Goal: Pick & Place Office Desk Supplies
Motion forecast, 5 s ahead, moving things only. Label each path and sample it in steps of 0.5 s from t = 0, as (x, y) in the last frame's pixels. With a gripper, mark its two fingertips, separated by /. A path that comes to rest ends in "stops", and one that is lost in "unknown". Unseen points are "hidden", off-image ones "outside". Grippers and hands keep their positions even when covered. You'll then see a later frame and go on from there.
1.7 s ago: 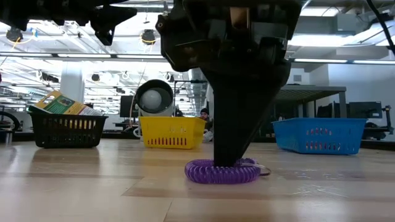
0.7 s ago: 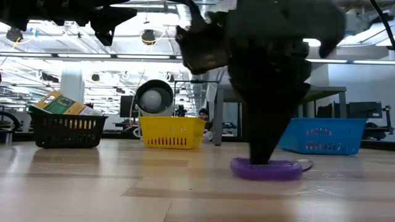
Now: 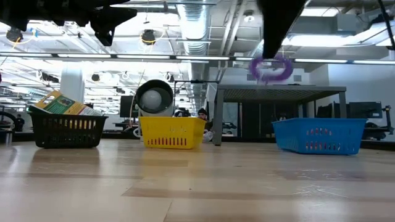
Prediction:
purple coiled keychain: (271, 69) (292, 76) (312, 84) (313, 90) (316, 110) (318, 118) hidden hidden hidden hidden hidden
robot's left gripper: (135, 11)/outside (136, 9)/outside (136, 9)/outside (137, 12)/outside (139, 19)/(134, 8) (139, 19)/(134, 8) (139, 19)/(134, 8) (139, 18)/(134, 7) (98, 4)/outside outside outside
robot's right gripper: (264, 65)/(264, 65) (288, 47)/(288, 47) (312, 77)/(312, 77) (312, 83)/(312, 83) (314, 101)/(314, 101) (315, 112)/(315, 112) (312, 112)/(316, 112) (302, 110)/(310, 111) (298, 108)/(304, 109) (276, 93)/(280, 97) (282, 91)/(284, 96)

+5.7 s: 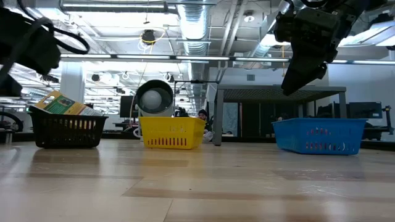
red wire: hidden hidden hidden hidden (31, 89) (68, 75) (124, 57) (159, 65) (159, 74) (170, 93) (173, 89)
robot's left gripper: outside outside outside outside outside (92, 50)/(92, 50) (141, 41)/(141, 41) (166, 42)/(166, 42) (171, 44)/(171, 44) (176, 69)/(176, 69) (177, 66)/(177, 66)
robot's right gripper: (282, 90)/(284, 95) (279, 87)/(281, 93) (279, 88)/(281, 93) (279, 88)/(281, 93) (279, 88)/(281, 93) (278, 86)/(279, 92) (273, 86)/(274, 89) (264, 81)/(267, 84) stops

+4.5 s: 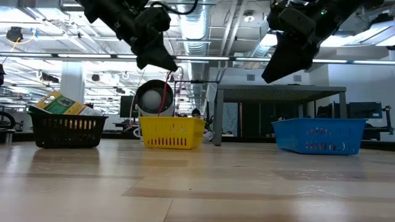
red wire: (170, 93) (173, 89) (170, 108) hidden hidden hidden hidden hidden hidden hidden hidden
robot's left gripper: (176, 69)/(176, 69) (177, 66)/(177, 66) (168, 92)/(169, 90) (174, 91)/(175, 85) (169, 78)/(170, 67) (46, 21)/outside outside outside outside outside outside
robot's right gripper: (262, 79)/(266, 82) (263, 79)/(266, 82) (263, 77)/(266, 81) (266, 75)/(268, 79) (264, 72)/(266, 77) (252, 62)/(254, 69) (250, 52)/(252, 62) (246, 44)/(249, 56) (257, 33)/(258, 47) (260, 31)/(261, 45) (260, 31)/(260, 45)

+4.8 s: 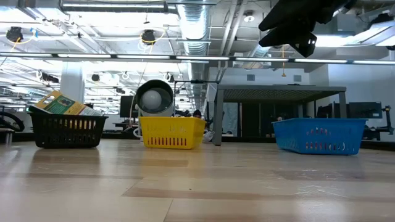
red wire: hidden hidden hidden hidden hidden (43, 55) (115, 55) (139, 78) (159, 97) (174, 102) (167, 106)
robot's left gripper: outside outside outside outside outside (54, 39)/(54, 39) (125, 40)/(125, 40) (150, 61)/(150, 61) (164, 84)/(164, 84) (175, 92)/(175, 92) (168, 97)/(168, 97)
robot's right gripper: (260, 31)/(260, 45) (260, 31)/(260, 45) (260, 31)/(260, 45) (260, 31)/(260, 45) (260, 31)/(260, 45) (267, 10)/(265, 24) outside outside outside/(280, 10) (281, 4)/(279, 16) (282, 6)/(280, 17)

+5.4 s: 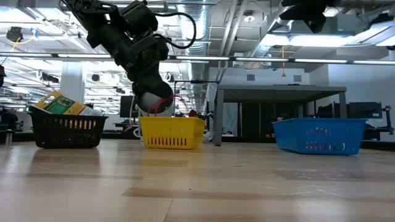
robot's left gripper: (169, 97)/(169, 97) (171, 94)/(171, 94) (170, 96)/(171, 92) (191, 54)/(190, 41) (162, 8)/outside (153, 12)/(148, 2) (153, 12)/(148, 2) stops
robot's right gripper: (282, 6)/(280, 17) (282, 6)/(280, 18) (282, 6)/(280, 18) (284, 9)/(282, 20) (303, 10)/(300, 19) (312, 63)/(312, 69) (320, 78)/(318, 85) (336, 106)/(327, 105) (331, 127)/(319, 122) (329, 146)/(318, 141) (324, 158)/(317, 156)

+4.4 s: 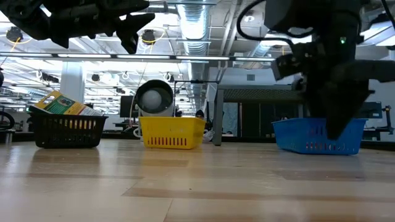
blue plastic basket: (319, 136) (321, 131) (323, 126) (323, 105) (323, 70) (319, 35) (310, 22) (301, 30) (298, 60) (302, 71) (306, 75)
robot's right gripper: (327, 139)/(316, 135) (324, 158)/(315, 155) (323, 151)/(322, 151) (314, 117)/(314, 117) (319, 82)/(319, 82) (310, 32)/(310, 32) (296, 23)/(296, 23) (291, 23)/(291, 23) (290, 61)/(290, 61) (294, 76)/(294, 76) (302, 84)/(302, 84)

